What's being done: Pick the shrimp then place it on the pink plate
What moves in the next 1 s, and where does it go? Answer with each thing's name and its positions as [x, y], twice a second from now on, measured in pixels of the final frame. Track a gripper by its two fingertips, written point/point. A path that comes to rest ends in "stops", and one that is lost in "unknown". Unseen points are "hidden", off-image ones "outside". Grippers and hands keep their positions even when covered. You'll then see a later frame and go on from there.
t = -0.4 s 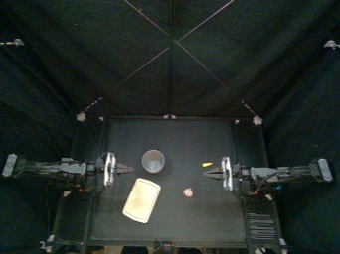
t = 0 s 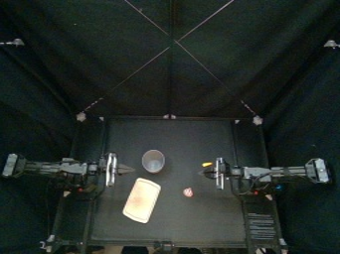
right gripper: [198, 173]/[198, 174] [203, 160]/[201, 172] [204, 160]/[203, 171]

